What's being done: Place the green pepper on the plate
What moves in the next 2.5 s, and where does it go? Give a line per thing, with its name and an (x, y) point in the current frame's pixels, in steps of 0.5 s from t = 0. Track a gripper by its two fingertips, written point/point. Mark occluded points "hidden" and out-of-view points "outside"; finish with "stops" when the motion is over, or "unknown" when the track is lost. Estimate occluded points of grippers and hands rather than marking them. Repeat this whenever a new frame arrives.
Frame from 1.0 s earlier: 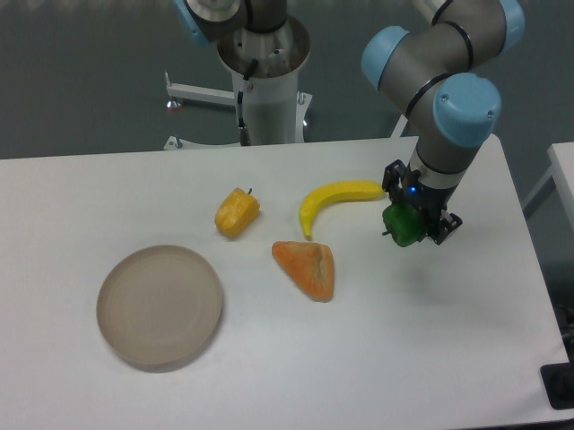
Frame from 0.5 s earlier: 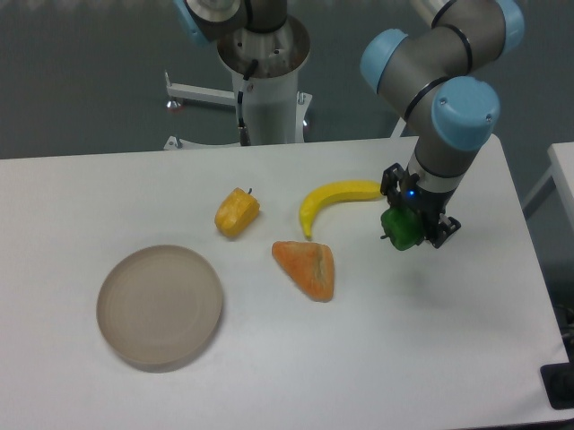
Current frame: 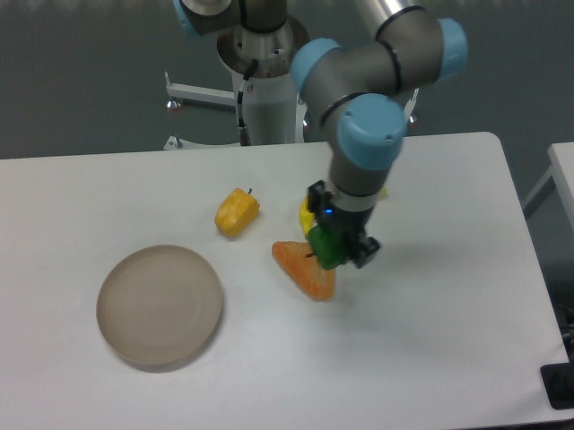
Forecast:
green bell pepper: (331, 245) (226, 264) (162, 286) (162, 295) stops
gripper: (349, 250)/(342, 242) (227, 273)/(220, 263) (166, 298)/(157, 280) (159, 310)/(139, 268) (262, 300)/(229, 263) (374, 268)/(341, 230)

